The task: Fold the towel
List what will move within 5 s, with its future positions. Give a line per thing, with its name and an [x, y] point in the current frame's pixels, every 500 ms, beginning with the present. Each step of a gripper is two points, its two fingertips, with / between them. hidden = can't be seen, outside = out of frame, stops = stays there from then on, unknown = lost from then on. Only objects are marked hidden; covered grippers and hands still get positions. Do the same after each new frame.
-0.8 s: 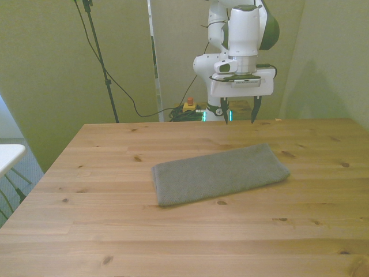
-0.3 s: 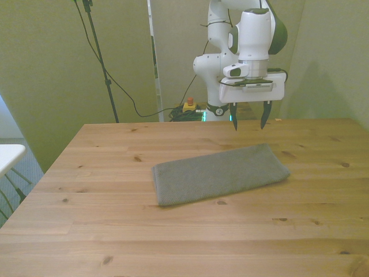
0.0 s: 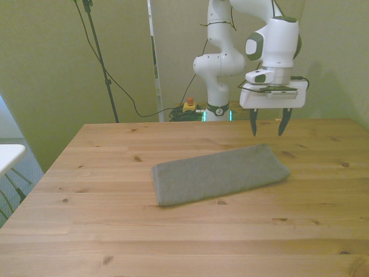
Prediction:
gray towel: [218, 174] [218, 174] [218, 174] [218, 174] [217, 175] [215, 176] [212, 177] [209, 179] [203, 180] [192, 180] [178, 179]
gripper: [256, 134]/[279, 134] [258, 142]/[279, 147] [259, 148]/[280, 154] [246, 148]/[266, 157] [240, 150]/[261, 159] [244, 154]/[259, 160] [247, 157]/[252, 159] [244, 158]/[244, 159] [232, 164]/[233, 164] [216, 153]/[216, 153] [178, 149]/[178, 149]

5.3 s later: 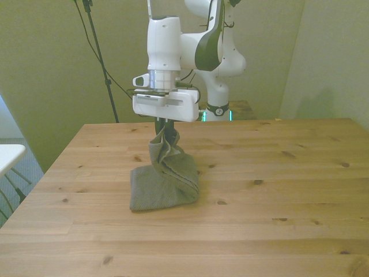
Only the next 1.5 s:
gripper: [162, 150]/[162, 150] [163, 160]/[164, 160] [160, 157]/[168, 158] [182, 130]/[208, 133]

